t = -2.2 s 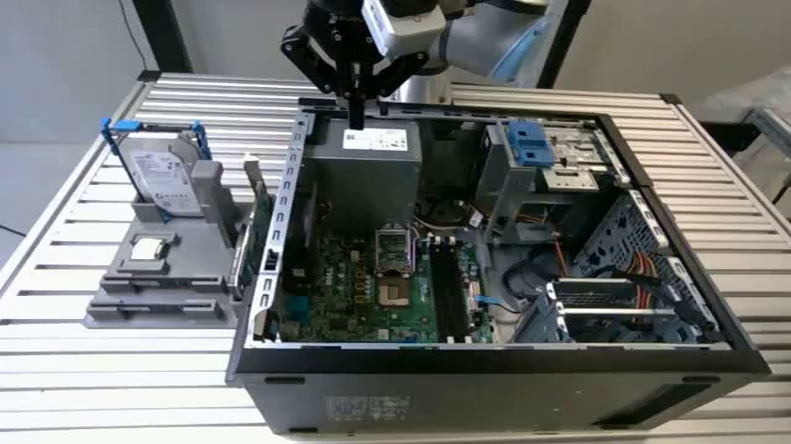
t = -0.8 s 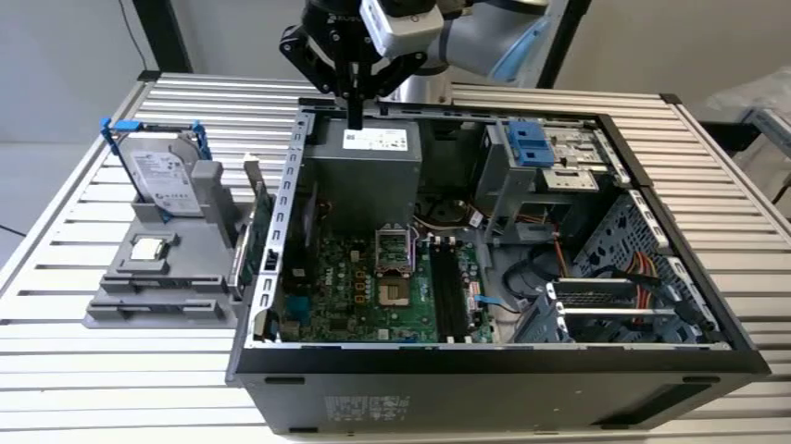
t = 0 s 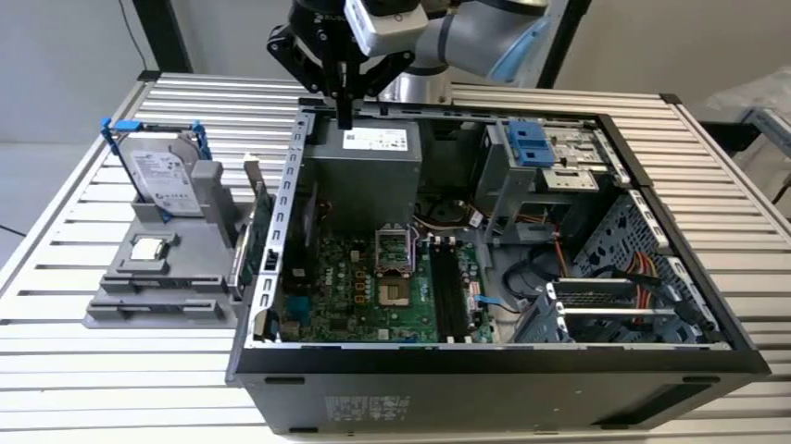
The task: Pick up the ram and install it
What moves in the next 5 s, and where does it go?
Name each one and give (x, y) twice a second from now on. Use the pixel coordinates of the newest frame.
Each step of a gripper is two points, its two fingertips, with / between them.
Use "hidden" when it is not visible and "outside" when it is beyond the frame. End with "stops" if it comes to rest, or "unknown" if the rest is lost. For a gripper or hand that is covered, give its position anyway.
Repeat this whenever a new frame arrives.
gripper: (347, 124)/(347, 124) (340, 124)/(340, 124) (333, 124)/(333, 124) (324, 123)/(324, 123) (315, 123)/(315, 123) (306, 123)/(306, 123) (297, 122)/(297, 122) (288, 122)/(288, 122) (280, 122)/(280, 122) (274, 122)/(274, 122) (268, 122)/(268, 122)

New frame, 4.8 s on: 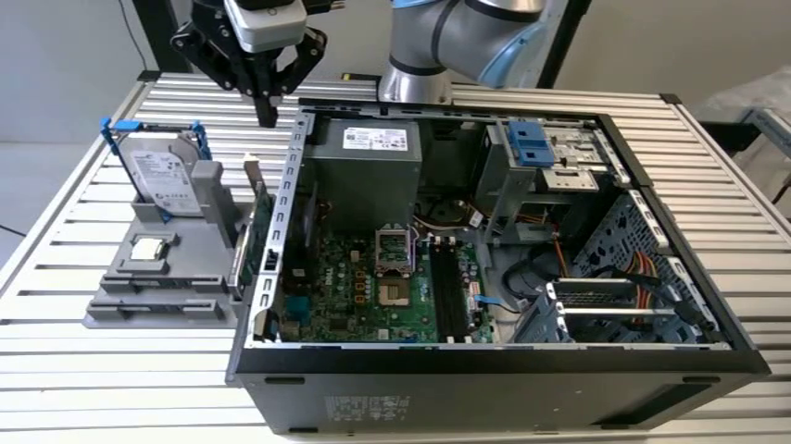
gripper: (271, 122)/(271, 122) (264, 121)/(264, 121) (258, 121)/(258, 121) (252, 121)/(252, 121) (248, 121)/(248, 121) (246, 121)/(246, 121) (245, 121)/(245, 121) stops

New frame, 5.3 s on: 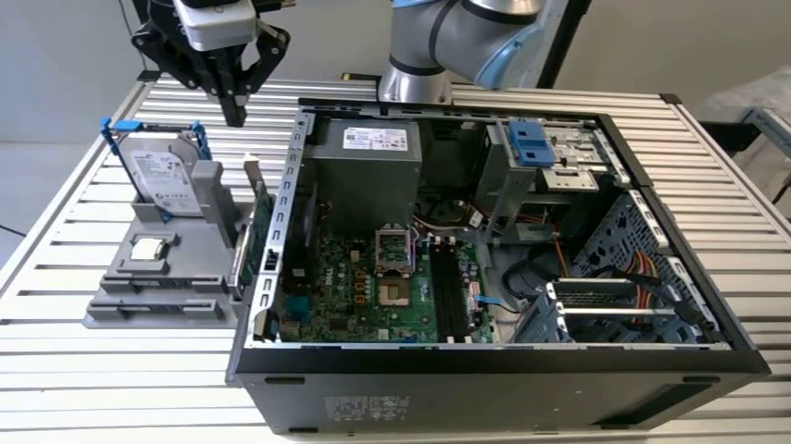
gripper: (238, 121)/(238, 121) (237, 121)/(237, 121) (236, 121)/(236, 121) (234, 121)/(234, 121) (231, 121)/(231, 121) (228, 120)/(228, 120) (225, 120)/(225, 120) stops

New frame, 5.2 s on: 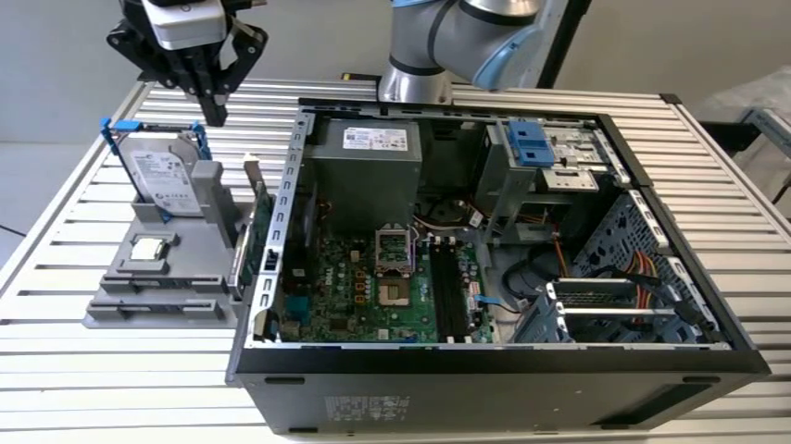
gripper: (219, 120)/(219, 120) (217, 120)/(217, 120) (214, 120)/(214, 120) (210, 120)/(210, 120) (203, 120)/(203, 120) (195, 120)/(195, 120) (185, 119)/(185, 119) (176, 119)/(176, 119) (171, 119)/(171, 119) (164, 119)/(164, 119) (157, 118)/(157, 118)

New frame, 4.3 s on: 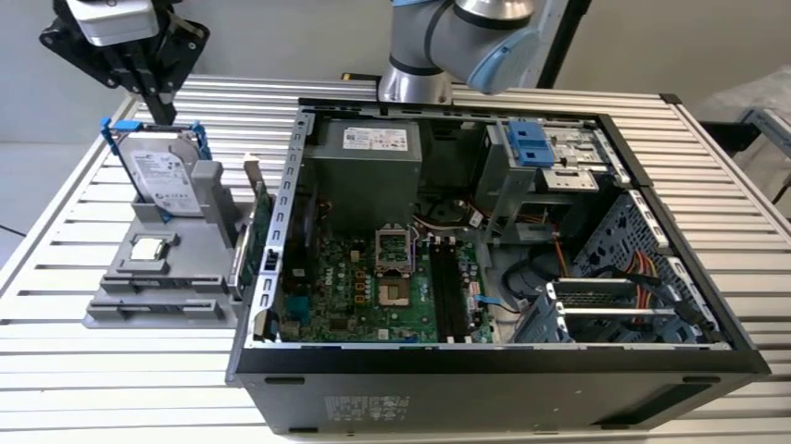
gripper: (167, 119)/(167, 119) (159, 118)/(159, 118) (152, 118)/(152, 118) (142, 118)/(142, 118) (137, 118)/(137, 118) (136, 118)/(136, 118) (135, 121)/(135, 121) (133, 125)/(133, 125) (131, 129)/(131, 129) (128, 134)/(128, 134) (123, 139)/(123, 139)

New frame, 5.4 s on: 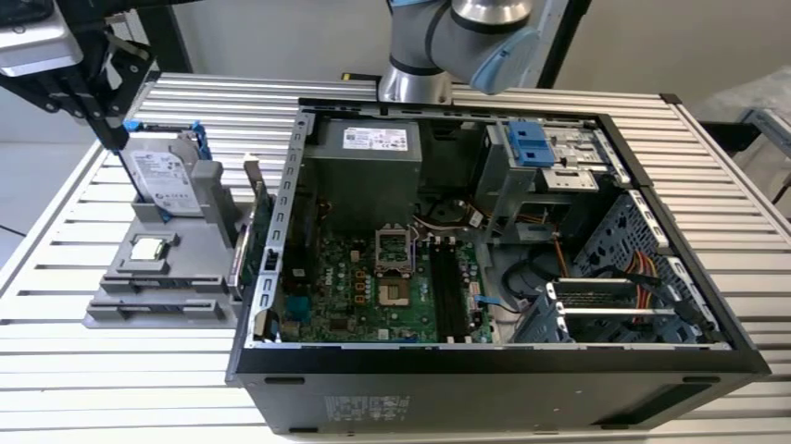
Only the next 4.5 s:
gripper: (118, 143)/(118, 143) (112, 148)/(112, 148) (107, 155)/(107, 155) (102, 162)/(102, 162) (98, 168)/(98, 168) (94, 173)/(94, 173) stops

